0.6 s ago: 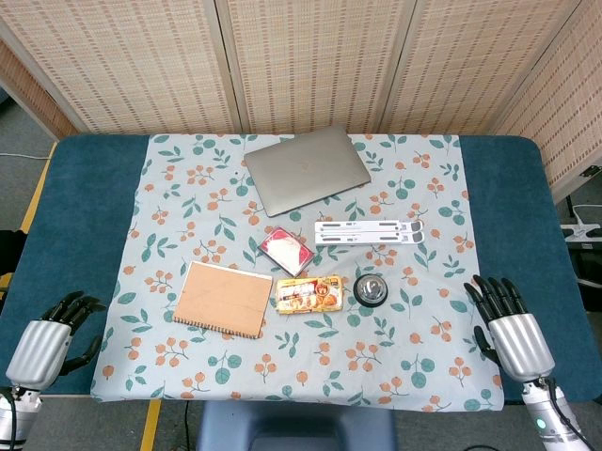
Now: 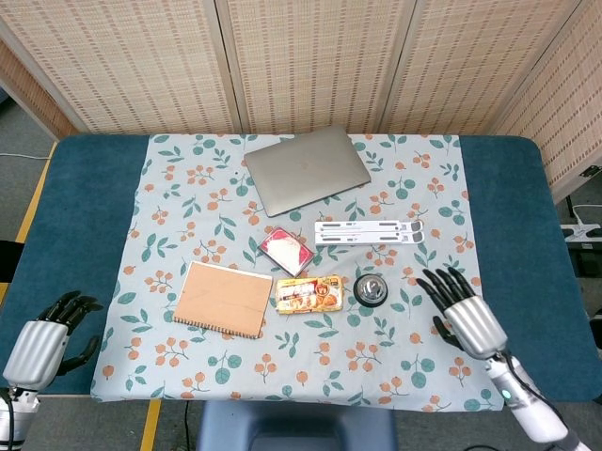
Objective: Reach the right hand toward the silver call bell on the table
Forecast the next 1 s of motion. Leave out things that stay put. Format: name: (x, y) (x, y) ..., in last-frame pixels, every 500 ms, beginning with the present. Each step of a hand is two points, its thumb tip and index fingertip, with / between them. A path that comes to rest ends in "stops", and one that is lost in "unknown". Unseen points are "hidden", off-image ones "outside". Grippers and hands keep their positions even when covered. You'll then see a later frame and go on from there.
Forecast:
right robot hand: (435, 318)/(418, 280) (366, 302)/(345, 278) (381, 296)/(358, 269)

